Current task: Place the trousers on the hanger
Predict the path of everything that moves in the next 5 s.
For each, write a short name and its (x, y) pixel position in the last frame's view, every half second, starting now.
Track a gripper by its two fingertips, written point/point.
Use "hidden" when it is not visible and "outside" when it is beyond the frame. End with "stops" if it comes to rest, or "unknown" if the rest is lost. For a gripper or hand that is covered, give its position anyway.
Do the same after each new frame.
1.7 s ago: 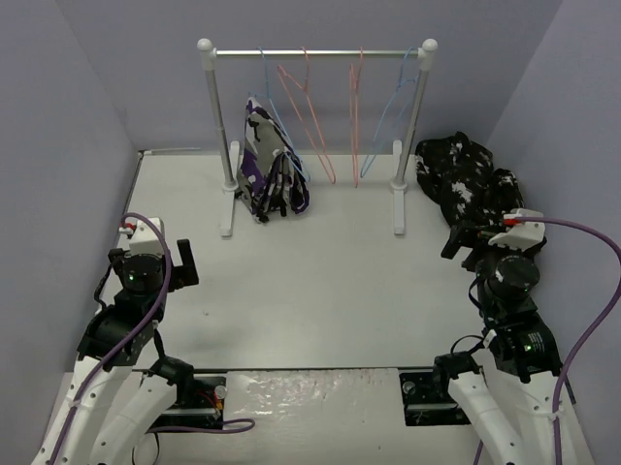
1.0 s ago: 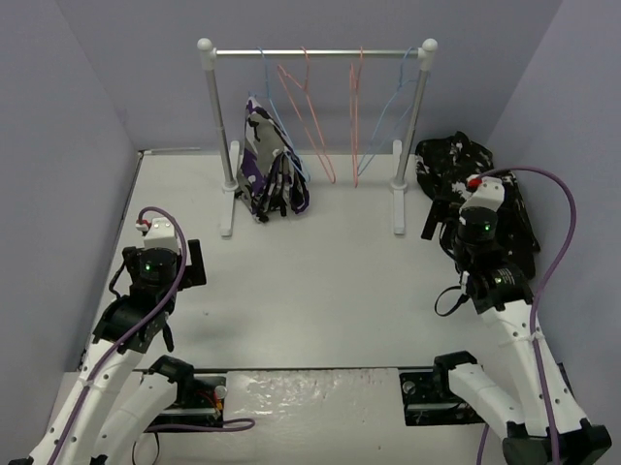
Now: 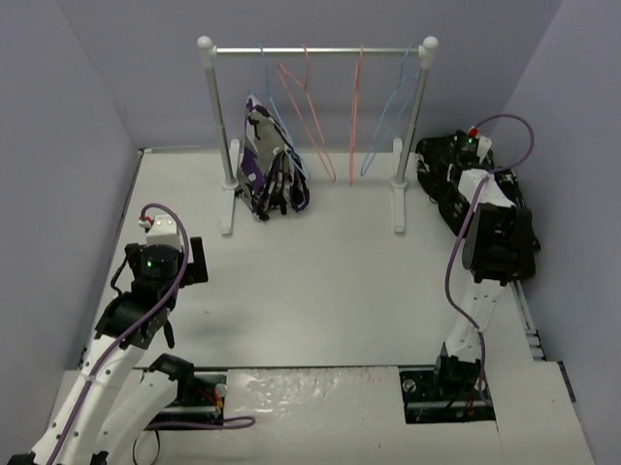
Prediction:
black and white patterned trousers: (480, 199) (476, 195) (460, 215) (439, 243) (417, 271) (412, 277) (412, 277) (412, 277) (411, 274) (383, 268) (334, 273)
robot's left gripper: (158, 263)/(197, 259) (159, 263)/(197, 260) (155, 262)/(195, 258) (146, 241)/(188, 234) (144, 234)/(186, 227) (137, 251)/(180, 244) (241, 253)/(273, 256) (287, 263)/(315, 265) (312, 272)/(313, 272) (273, 176)/(273, 176) (159, 279)/(165, 277)
robot's right gripper: (443, 184)/(461, 192) (449, 184)/(449, 184) (445, 183)/(445, 183) (396, 236)/(396, 236) (321, 275)/(321, 275) (269, 328)/(281, 302) (366, 239)/(400, 234) (388, 249)/(423, 251) (390, 251)/(424, 254) (390, 238)/(427, 240) (381, 232)/(418, 233)

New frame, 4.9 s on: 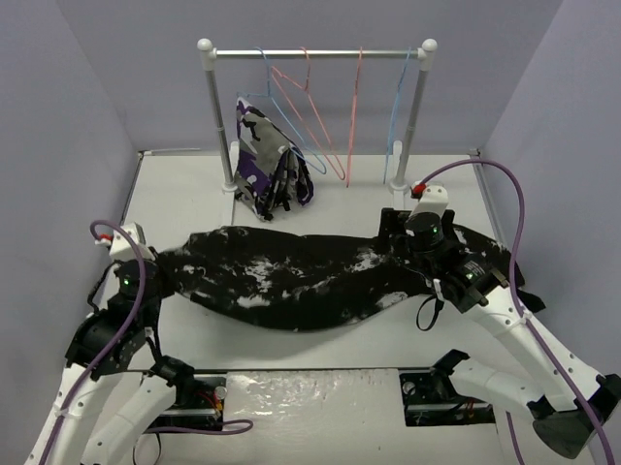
black and white patterned trousers: (335, 271) (327, 285) (322, 294) (322, 294) (296, 288) (272, 284) (269, 285) (269, 284) (269, 278) stops
robot's left gripper: (166, 265)/(168, 264) (126, 281)/(153, 266) (197, 274)/(229, 263) (209, 286)/(230, 276) (197, 276)/(198, 275) (139, 251)/(140, 250) (173, 245)/(192, 236) (186, 280)/(204, 271) (201, 288)/(216, 277) (199, 261)/(215, 250) (187, 260)/(206, 252)
robot's right gripper: (382, 232)/(419, 233) (380, 237)/(416, 237) (383, 246)/(418, 247) (387, 248)/(422, 251) (392, 247)/(428, 251) (391, 243)/(426, 249) (391, 259)/(422, 268) (389, 277)/(417, 289) (413, 251)/(435, 270) (422, 229)/(447, 244) (416, 269)/(443, 280)

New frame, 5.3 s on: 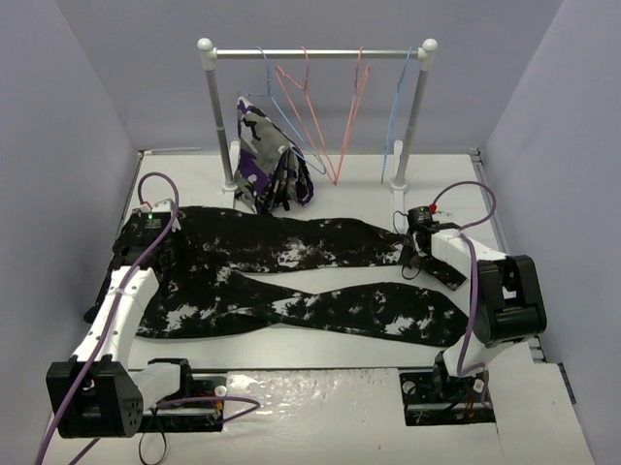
black and white patterned trousers: (269, 274) (269, 274) (269, 274) (270, 271) (273, 265) (273, 265) (278, 267) (283, 269) (287, 270) (288, 268) (283, 270)
robot's left gripper: (183, 262)/(202, 255) (182, 262)/(201, 255) (183, 263)/(202, 256) (183, 263)/(202, 256) (183, 263)/(202, 256) (184, 263)/(203, 256) (220, 273)/(240, 270) (252, 294)/(267, 290) (251, 268)/(265, 261) (225, 254)/(245, 245) (224, 285)/(245, 278)
robot's right gripper: (414, 269)/(441, 277) (422, 269)/(441, 274) (435, 269)/(435, 269) (443, 204)/(443, 204) (455, 197)/(477, 202) (407, 251)/(431, 260) (380, 294)/(404, 306) (393, 290)/(413, 310) (434, 276)/(449, 300) (430, 264)/(453, 283) (458, 267)/(481, 289)

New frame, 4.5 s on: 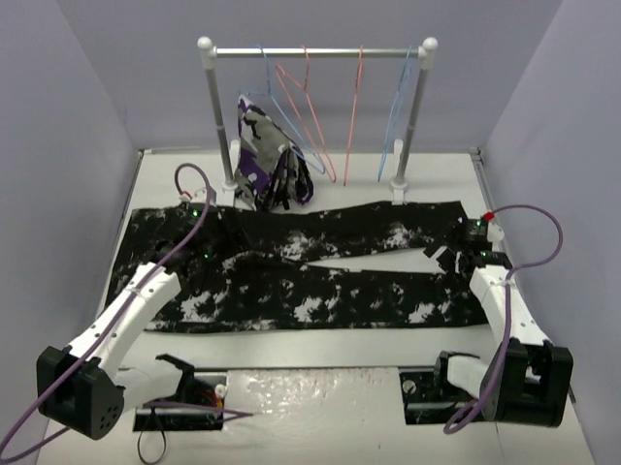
black and white patterned trousers: (288, 267) (284, 270) (279, 272) (271, 275) (268, 276) (268, 276) (273, 277) (279, 278) (281, 278) (289, 275) (297, 274)
robot's left gripper: (231, 250)/(250, 242) (224, 286)/(244, 278) (224, 284)/(245, 278) (227, 282)/(247, 276) (227, 279)/(248, 273) (226, 280)/(247, 275) (225, 281)/(246, 275) (227, 280)/(248, 275) (228, 283)/(249, 278) (223, 287)/(245, 281) (209, 286)/(230, 277)
robot's right gripper: (431, 258)/(453, 278) (461, 261)/(484, 284) (420, 276)/(445, 294) (365, 281)/(392, 293) (379, 265)/(402, 270) (382, 276)/(395, 280) (417, 266)/(417, 266) (418, 287)/(441, 310) (418, 272)/(442, 289) (417, 286)/(437, 311) (454, 269)/(470, 297)

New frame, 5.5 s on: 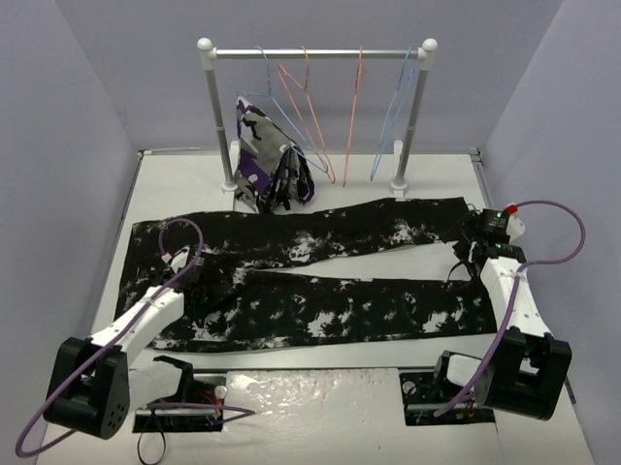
black and white patterned trousers: (296, 277) (296, 278) (296, 281) (296, 281) (296, 286) stops
robot's left gripper: (208, 308)/(226, 295) (180, 258)/(198, 242) (159, 236)/(174, 219) (164, 241)/(178, 223) (158, 248)/(170, 229) (152, 241)/(163, 221) (165, 240)/(176, 221) (170, 238)/(171, 236) (169, 232)/(170, 232) stops
robot's right gripper: (445, 243)/(468, 267) (452, 201)/(475, 222) (442, 193)/(464, 209) (432, 215)/(453, 232) (447, 230)/(466, 250) (445, 229)/(466, 250) (436, 229)/(459, 248) (438, 228)/(461, 248) (444, 198)/(468, 216) (435, 213)/(455, 226) (438, 222)/(441, 224)

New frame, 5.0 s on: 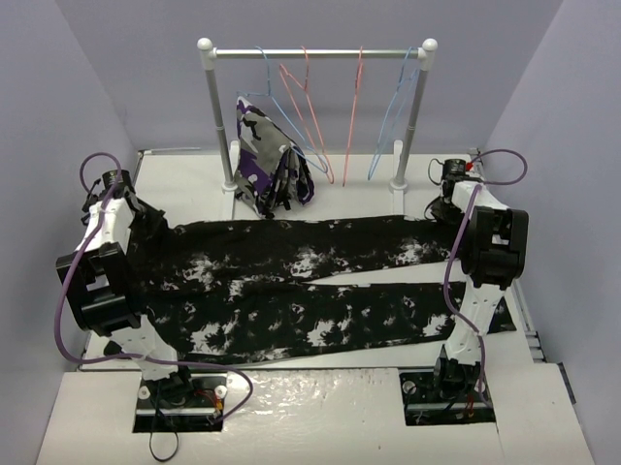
black and white patterned trousers: (296, 288) (289, 259) (289, 259) (306, 283) (304, 287) (303, 288) (303, 288) (291, 253) stops
robot's left gripper: (167, 229)/(167, 229) (156, 185)/(156, 184) (158, 196)/(158, 196) (137, 223)/(137, 222) (144, 293)/(156, 274) (158, 259)/(185, 242) (205, 298)/(229, 284) (204, 276)/(224, 258) (179, 250)/(203, 234) (168, 275)/(196, 259) (166, 283)/(195, 267)
robot's right gripper: (439, 223)/(440, 223) (448, 203)/(448, 203) (468, 200)/(468, 200) (471, 236)/(471, 236) (456, 266)/(467, 277) (429, 266)/(444, 275) (387, 308)/(405, 319) (381, 251)/(397, 262) (421, 225)/(440, 234) (432, 189)/(451, 201) (434, 199)/(447, 207)

